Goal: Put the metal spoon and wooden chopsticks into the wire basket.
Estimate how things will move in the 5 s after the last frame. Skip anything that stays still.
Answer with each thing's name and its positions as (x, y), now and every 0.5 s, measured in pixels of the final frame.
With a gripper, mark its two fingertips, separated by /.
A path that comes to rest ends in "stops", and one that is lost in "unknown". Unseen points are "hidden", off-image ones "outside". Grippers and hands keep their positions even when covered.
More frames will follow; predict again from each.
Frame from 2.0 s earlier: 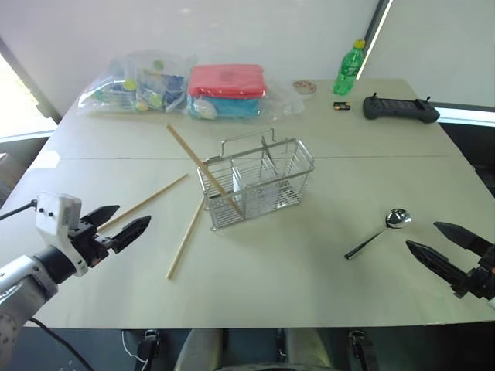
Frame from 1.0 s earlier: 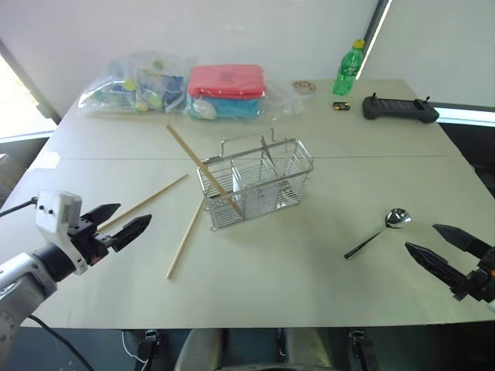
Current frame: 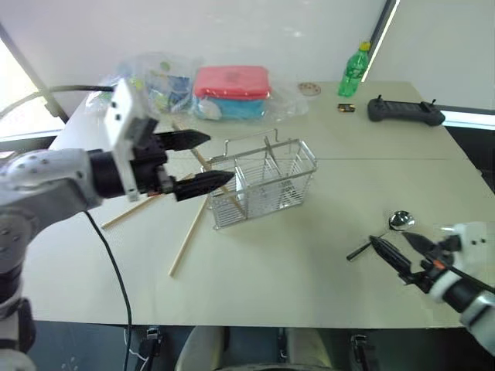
metal spoon: (382, 232) (382, 232) (382, 232) (382, 232) (378, 231) (374, 231) (374, 228) (367, 226) (362, 224) (359, 223) (347, 80)
wooden chopstick: (142, 202) (142, 202) (142, 202) (142, 202) (142, 202) (132, 204) stops
left gripper: (210, 138)/(234, 174) (227, 143)/(249, 180) (232, 155)/(250, 195) (242, 180)/(249, 226) (255, 174)/(259, 221) (259, 170)/(263, 217) (260, 167)/(265, 213) (263, 164)/(268, 210) (263, 164)/(268, 210) (261, 165)/(265, 213) (238, 128)/(252, 172)
right gripper: (369, 236)/(402, 233) (365, 223)/(392, 230) (375, 217)/(396, 228) (373, 215)/(393, 231) (384, 214)/(392, 233) (381, 204)/(389, 230) (377, 218)/(385, 230) (364, 212)/(376, 226) (353, 214)/(366, 226) (347, 197)/(361, 223) (343, 81)/(350, 80)

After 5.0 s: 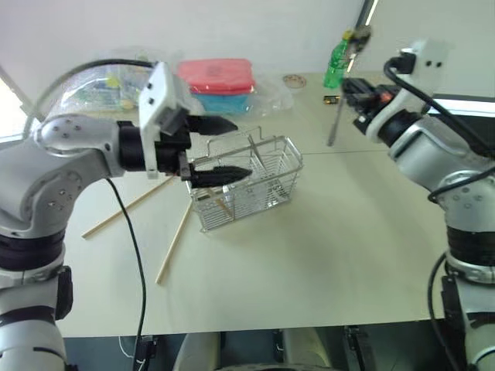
metal spoon: (347, 80) (307, 103) (284, 143) (277, 154) stops
wooden chopstick: (132, 204) (132, 204) (132, 204) (132, 204) (132, 204) (132, 204) (132, 204) (137, 200) (150, 158) (178, 57) (213, 65)
left gripper: (238, 128)/(252, 172) (219, 115)/(239, 158) (208, 113)/(231, 156) (166, 112)/(191, 152) (103, 114)/(129, 148) (121, 161)/(136, 185) (156, 170)/(166, 192) (173, 179)/(163, 195) (176, 182)/(156, 196) outside outside
right gripper: (343, 81)/(350, 80) (295, 87)/(313, 81) (266, 105)/(294, 95) (282, 131)/(302, 109) (309, 172)/(315, 131) (303, 189)/(311, 148) (306, 197)/(319, 154) (306, 196)/(321, 153) (307, 196)/(321, 154) (307, 202)/(320, 160) (312, 212)/(322, 169)

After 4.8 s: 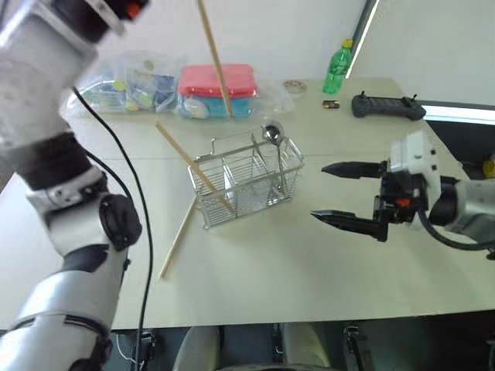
wooden chopstick: (212, 45) (214, 95) (217, 145) (226, 166) (226, 166) (226, 166) (230, 167) stops
wooden chopstick: (179, 236) (179, 236) (179, 236) (179, 236) (179, 236) (179, 236) (181, 234) (183, 233) (183, 233) (183, 233) (165, 227)
left gripper: outside outside (214, 65)/(225, 72) (197, 65)/(215, 72) (184, 141)/(192, 148) (186, 179)/(191, 187) (194, 188)/(198, 195) (201, 187)/(203, 193) (205, 184)/(207, 190) (202, 189)/(203, 194) (196, 188)/(195, 195)
right gripper: (311, 213)/(321, 169) (313, 211)/(324, 168) (314, 209)/(326, 168) (313, 209)/(325, 167) (310, 210)/(322, 170) (307, 224)/(318, 181) (307, 230)/(319, 187) (307, 225)/(320, 182) (307, 222)/(320, 179) (306, 218)/(321, 177) (306, 216)/(322, 175)

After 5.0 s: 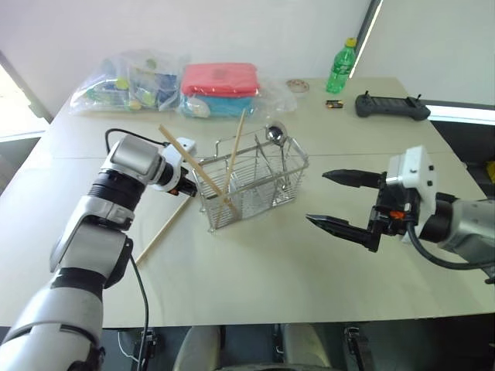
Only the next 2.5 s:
wooden chopstick: (165, 227) (107, 92) (172, 111) (237, 130) (234, 144) (230, 166)
left gripper: (196, 188)/(195, 195) (88, 46)/(92, 53) (169, 61)/(173, 66) (249, 77)/(254, 80) (244, 74)/(255, 81) (239, 74)/(258, 85)

